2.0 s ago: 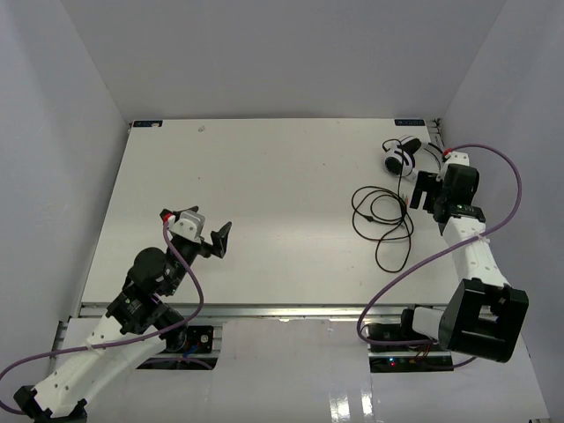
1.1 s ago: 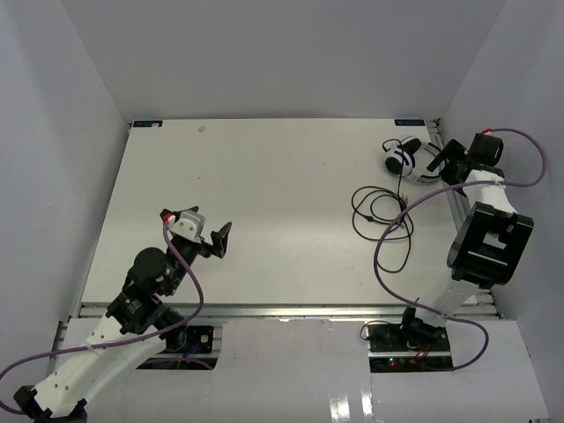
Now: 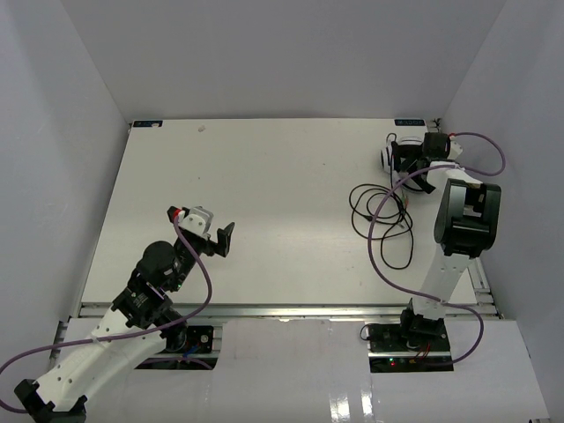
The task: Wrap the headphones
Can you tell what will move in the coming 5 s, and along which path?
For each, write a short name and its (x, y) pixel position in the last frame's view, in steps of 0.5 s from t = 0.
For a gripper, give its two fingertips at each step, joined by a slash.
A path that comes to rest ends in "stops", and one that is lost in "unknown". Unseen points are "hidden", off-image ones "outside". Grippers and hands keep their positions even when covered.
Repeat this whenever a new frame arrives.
white and black headphones: (406, 161) (411, 168) (411, 168) (411, 168) (404, 169) (369, 175) (322, 181) (325, 181) (326, 187) (324, 196) (323, 175)
black headphone cable: (383, 215) (383, 216) (383, 216) (383, 216) (383, 218) (379, 230) (368, 224) (367, 223) (368, 225) (372, 233) (371, 233)
robot's left gripper: (203, 207)/(233, 221) (202, 207)/(232, 221) (201, 207)/(231, 221) (200, 207)/(231, 221) (201, 207)/(231, 221) (201, 207)/(231, 221) (201, 207)/(231, 221) (202, 207)/(232, 222) (214, 210)/(242, 228) (249, 229)/(265, 245) (278, 251)/(291, 269)
robot's right gripper: (406, 171)/(422, 186) (407, 179)/(422, 193) (415, 165)/(437, 183) (421, 192)/(437, 213) (421, 197)/(423, 201) (398, 188)/(398, 189) (353, 175)/(354, 175) (345, 175)/(353, 172) (344, 175)/(344, 175) (344, 189)/(345, 188) (353, 179)/(354, 179)

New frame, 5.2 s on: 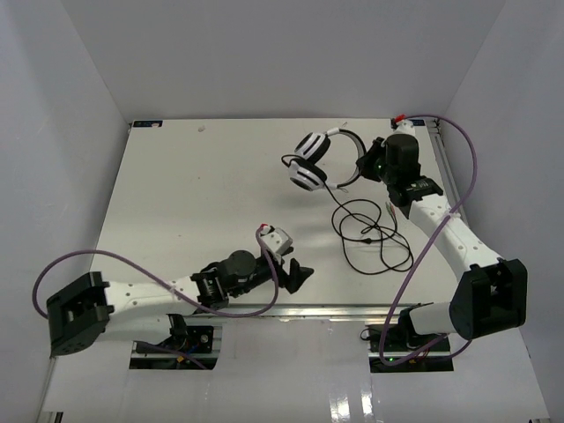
white and black headphones: (323, 160) (322, 151) (320, 144) (322, 145) (326, 167) (330, 204) (327, 217) (330, 223) (337, 220) (323, 208) (303, 182)
black headphone cable: (369, 232) (367, 230) (367, 228) (365, 229) (347, 233) (311, 236) (306, 234) (305, 230) (306, 228) (310, 233) (313, 232)
robot's left gripper: (294, 248)/(313, 268) (320, 206)/(344, 224) (344, 194)/(365, 214) (354, 195)/(358, 198) (311, 205)/(311, 205) (292, 207)/(292, 207) (286, 219)/(286, 219) (285, 222)/(285, 224) (294, 228)/(295, 229) (307, 204)/(308, 204) (308, 190)/(311, 189)
robot's right gripper: (358, 161)/(359, 162) (354, 160)/(355, 160) (350, 152)/(351, 152) (350, 150)/(350, 151) (347, 157)/(347, 157) (349, 171)/(350, 170) (349, 188)/(349, 188) (352, 184)/(352, 183) (357, 186)/(357, 185) (348, 183)/(349, 183) (339, 166)/(340, 166)

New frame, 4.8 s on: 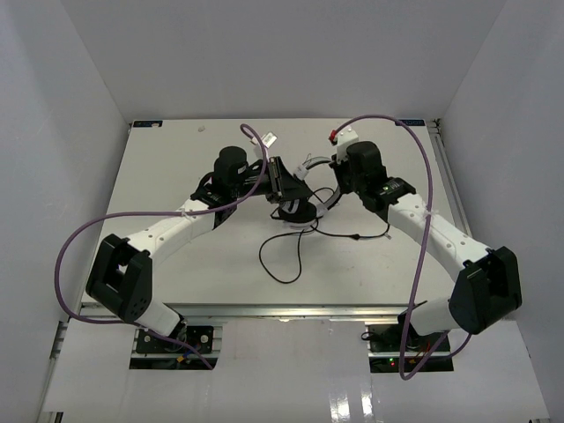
white and black headphones: (308, 193) (304, 180) (308, 181) (298, 176) (313, 153) (320, 140) (329, 128) (332, 130) (331, 137) (329, 146) (335, 181)
black headphone cable: (312, 234) (314, 232) (315, 232) (315, 231) (318, 228) (328, 231) (337, 227) (339, 228) (342, 232) (343, 235) (333, 234)
robot's left gripper: (310, 194)/(312, 193) (304, 180)/(306, 180) (301, 188)/(303, 188) (305, 187)/(315, 186) (314, 198)/(332, 204) (315, 220)/(333, 235) (300, 219)/(319, 238) (285, 229)/(304, 247) (312, 216)/(320, 221) (305, 230)/(305, 230) (272, 200)/(272, 200)
robot's right gripper: (340, 175)/(340, 175) (341, 164)/(342, 164) (341, 161)/(341, 160) (332, 168)/(332, 168) (351, 144)/(352, 144) (351, 143)/(352, 143) (355, 140)/(355, 140) (356, 141)/(356, 142) (354, 144)/(355, 144) (353, 144)/(354, 145) (357, 152)/(357, 152)

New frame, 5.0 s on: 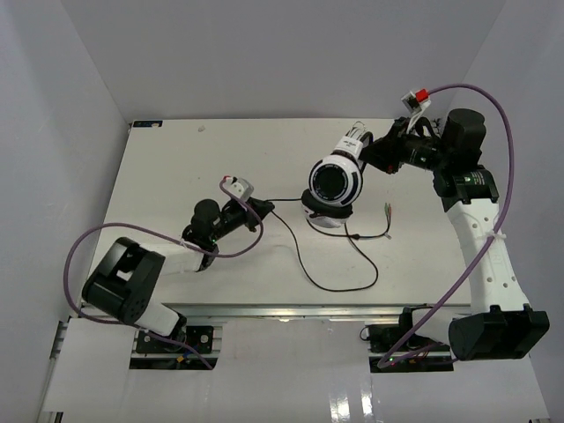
white and black headphones: (336, 179) (328, 206) (312, 183) (306, 156) (314, 142) (331, 145) (338, 182) (319, 208) (310, 196) (300, 182) (303, 182)
black headphone cable: (334, 235) (324, 223) (330, 227) (338, 223) (337, 215) (339, 212) (335, 220) (323, 215) (320, 212) stops
robot's left gripper: (273, 203)/(273, 203) (277, 174)/(277, 174) (295, 188)/(295, 188) (326, 202)/(337, 208) (318, 233)/(335, 253) (329, 240)/(329, 240) (295, 225)/(295, 225) (278, 186)/(278, 186) (286, 210)/(286, 210) (300, 197)/(302, 196) (280, 195)/(283, 196)
robot's right gripper: (355, 152)/(356, 151) (354, 175)/(354, 175) (343, 153)/(344, 152) (339, 135)/(340, 135) (349, 140)/(350, 140) (357, 130)/(357, 130) (357, 154)/(358, 154) (352, 178)/(352, 177) (333, 157)/(334, 157) (326, 157)/(326, 156) (333, 157)/(333, 157)

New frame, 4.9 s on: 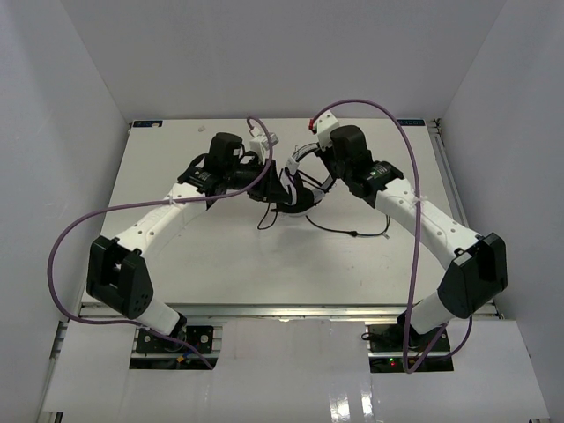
white and black headphones: (303, 182) (300, 182) (296, 181) (289, 183) (293, 172) (304, 158) (320, 135) (329, 128) (334, 126) (339, 125) (341, 147)
black headphone cable: (317, 212) (316, 215) (309, 216) (314, 213) (311, 211) (319, 207) (323, 200) (333, 200) (338, 204) (341, 210) (340, 214)
robot's left gripper: (286, 197)/(290, 198) (285, 198)/(289, 199) (289, 190)/(293, 187) (304, 165)/(306, 162) (310, 168)/(316, 162) (272, 180)/(284, 197) (268, 221)/(283, 238) (280, 190)/(296, 208) (306, 177)/(316, 191) (300, 214)/(300, 214) (286, 205)/(286, 205)
robot's right gripper: (332, 158)/(333, 158) (329, 156)/(330, 155) (325, 158)/(326, 157) (321, 164)/(322, 163) (324, 165)/(324, 165) (332, 160)/(332, 160) (346, 145)/(347, 146) (353, 137)/(354, 137) (353, 138)/(354, 139) (357, 134)/(358, 134) (365, 132)/(365, 132)

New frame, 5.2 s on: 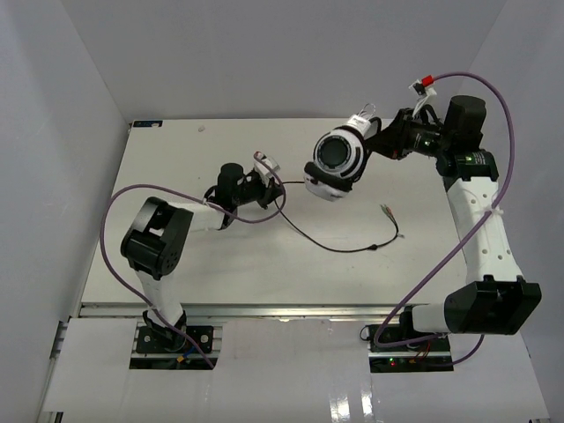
white and black headphones: (341, 158) (333, 236) (318, 176) (314, 150) (324, 138) (336, 134) (337, 178) (328, 212) (317, 198) (313, 179) (311, 167)
black headphone cable: (338, 216) (312, 216) (323, 220) (333, 219) (336, 206) (336, 202) (320, 211) (303, 210) (295, 209) (295, 206) (312, 212)
robot's left gripper: (284, 190)/(284, 190) (267, 178)/(267, 178) (302, 197)/(302, 197) (343, 200)/(351, 203) (345, 242)/(355, 256) (333, 244)/(333, 244) (312, 214)/(312, 214) (291, 194)/(291, 194) (301, 204)/(301, 204) (313, 207)/(315, 206) (337, 214)/(345, 218)
robot's right gripper: (363, 142)/(363, 142) (352, 198)/(353, 197) (346, 137)/(347, 137) (352, 138)/(353, 138) (358, 140)/(358, 141) (365, 133)/(365, 134) (351, 158)/(352, 157) (356, 176)/(356, 176) (344, 162)/(344, 162) (340, 153)/(341, 153) (336, 160)/(336, 159)

